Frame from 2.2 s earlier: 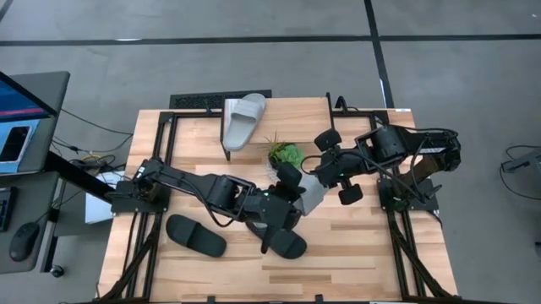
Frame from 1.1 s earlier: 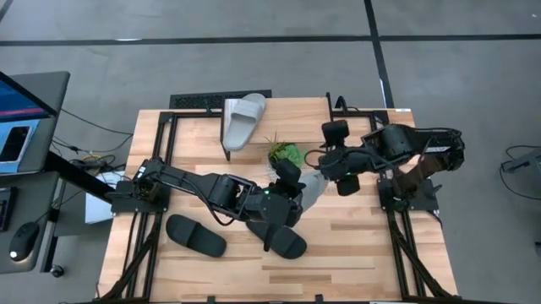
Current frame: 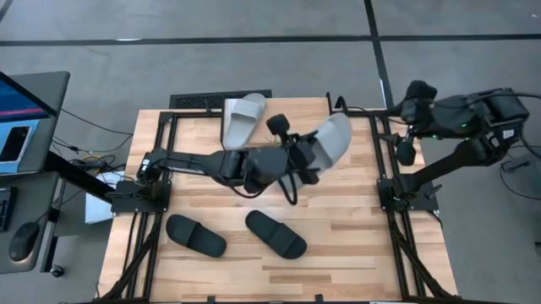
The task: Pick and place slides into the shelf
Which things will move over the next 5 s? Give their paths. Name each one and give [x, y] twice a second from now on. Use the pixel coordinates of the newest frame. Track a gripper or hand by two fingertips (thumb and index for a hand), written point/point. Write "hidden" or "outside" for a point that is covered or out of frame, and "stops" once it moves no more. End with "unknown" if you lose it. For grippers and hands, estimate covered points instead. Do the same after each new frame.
light grey slide sandal: [323, 148] [314, 126] [304, 103] [298, 104] [292, 105] [283, 102] [272, 102] [261, 101] [271, 97] [280, 100] [281, 110]
robot's left gripper: [317, 131]/[317, 131] [313, 99]/[313, 99] [295, 77]/[295, 77] [286, 85]/[286, 85] [280, 87]/[280, 87] [286, 82]/[286, 82] [275, 80]/[275, 80] [239, 91]/[239, 91] [262, 80]/[262, 80] [269, 85]/[269, 85] [270, 95]/[270, 95]
robot's right gripper: [373, 134]/[377, 115] [378, 144]/[384, 127] [374, 158]/[381, 144] [376, 159]/[382, 145] [376, 161]/[382, 148] [376, 161]/[382, 148] [376, 161]/[382, 147] [372, 161]/[377, 147] [372, 161]/[377, 147] [376, 162]/[381, 148] [377, 162]/[383, 149]

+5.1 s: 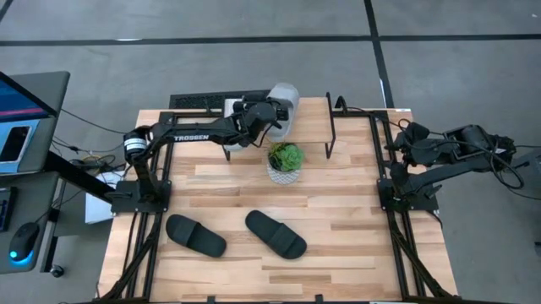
robot's left gripper: [269, 98]/[269, 98] [264, 102]/[264, 102] [263, 104]/[263, 104] [265, 103]/[268, 103] [262, 104]/[271, 105] [263, 106]/[273, 108] [258, 103]/[269, 105] [264, 99]/[274, 103] [237, 101]/[240, 104] [203, 122]/[203, 122] [182, 132]/[182, 132]
robot's right gripper: [378, 162]/[383, 149] [378, 162]/[384, 149] [378, 162]/[384, 149] [378, 162]/[384, 149] [378, 162]/[384, 149] [378, 163]/[384, 149] [378, 163]/[384, 149] [378, 163]/[384, 149] [363, 161]/[368, 147] [346, 152]/[352, 142] [307, 136]/[307, 136]

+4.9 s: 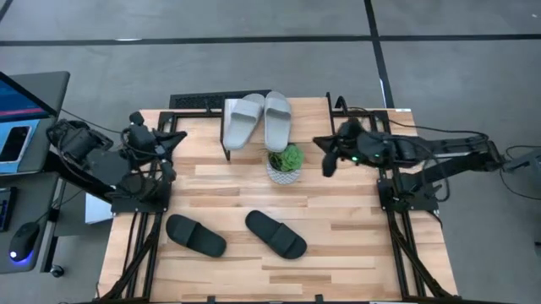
operator's hand: outside outside outside [290, 302]/[292, 295] [290, 302]/[292, 294] [297, 302]/[301, 295] [309, 302]/[317, 298] outside outside outside outside
robot's left gripper: [186, 133]/[186, 133] [172, 126]/[172, 126] [167, 121]/[167, 121] [166, 121]/[166, 121] [166, 121]/[166, 121] [166, 121]/[166, 121] [166, 121]/[166, 121] [178, 141]/[178, 141] [190, 166]/[190, 166] [194, 188]/[194, 188] [194, 186]/[194, 186]
robot's right gripper: [313, 139]/[313, 138] [290, 114]/[290, 114] [275, 101]/[275, 101] [264, 95]/[264, 95] [262, 91]/[262, 91] [266, 94]/[266, 94] [290, 106]/[290, 106] [295, 128]/[295, 128] [296, 180]/[296, 180] [299, 206]/[299, 206] [306, 207]/[306, 207]

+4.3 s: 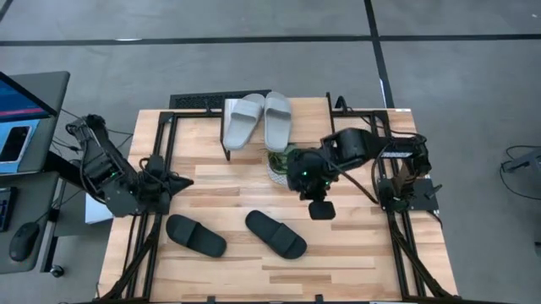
passerby's hand: outside outside outside outside outside outside outside outside outside [472, 38]/[456, 55] [499, 97]/[480, 111]
robot's left gripper: [194, 182]/[194, 182] [194, 189]/[194, 189] [194, 184]/[194, 184] [194, 188]/[194, 188] [185, 201]/[185, 201] [176, 193]/[176, 193] stops
robot's right gripper: [302, 199]/[302, 199] [301, 211]/[301, 211] [316, 212]/[316, 212] [308, 258]/[308, 258] [279, 255]/[279, 255] [280, 263]/[280, 263] [291, 265]/[293, 265] [283, 270]/[294, 267] [289, 261]/[301, 261] [297, 253]/[308, 253] [299, 252]/[311, 252]

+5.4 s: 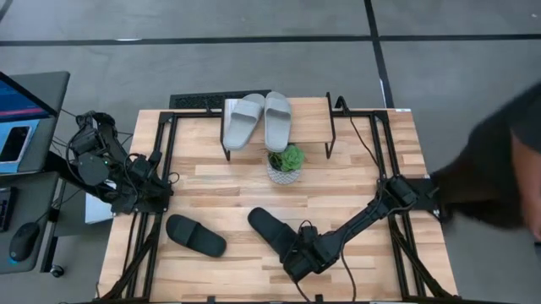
black slide sandal: [276, 234] [279, 237] [288, 243] [296, 248] [287, 237] [311, 222] [336, 185] [355, 182] [365, 186] [365, 168] [353, 151]
robot's left gripper: [175, 195]/[175, 195] [175, 195]/[175, 195] [176, 194]/[176, 194] [179, 187]/[179, 187] [181, 179]/[181, 179] [188, 183]/[188, 183] [192, 181]/[192, 181] [191, 171]/[191, 171] [189, 161]/[189, 161] [199, 165]/[199, 165] [204, 170]/[204, 170]
robot's right gripper: [294, 254]/[305, 254] [299, 252]/[299, 252] [318, 252]/[319, 252] [334, 255]/[334, 255] [315, 221]/[315, 221] [339, 192]/[339, 192] [364, 140]/[364, 140] [378, 158]/[378, 158] [378, 161]/[378, 161] [378, 127]/[378, 127] [360, 126]/[360, 126]

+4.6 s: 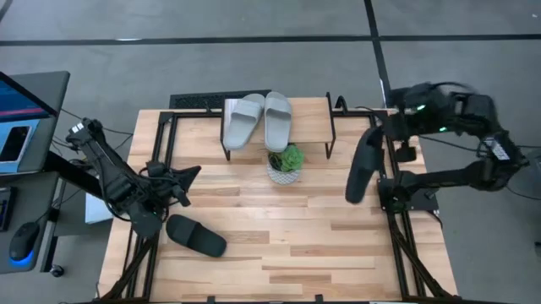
black slide sandal: [365, 164] [351, 147] [336, 131] [333, 121] [324, 113] stops
operator's hand: outside outside outside outside [375, 301]/[372, 288] [368, 297]/[363, 279] [363, 290]/[357, 272] [358, 285]/[351, 266] [356, 284]/[349, 264] [353, 278]/[347, 259] [353, 278]/[347, 260]
robot's left gripper: [201, 167]/[201, 167] [204, 170]/[204, 170] [206, 177]/[206, 177] [199, 173]/[199, 173] stops
robot's right gripper: [375, 130]/[375, 130] [360, 120]/[360, 120] [345, 98]/[345, 98] [337, 92]/[337, 92] [329, 84]/[329, 84] [326, 85]/[326, 85] [323, 80]/[323, 80] [322, 80]/[322, 80] [321, 83]/[321, 83] stops

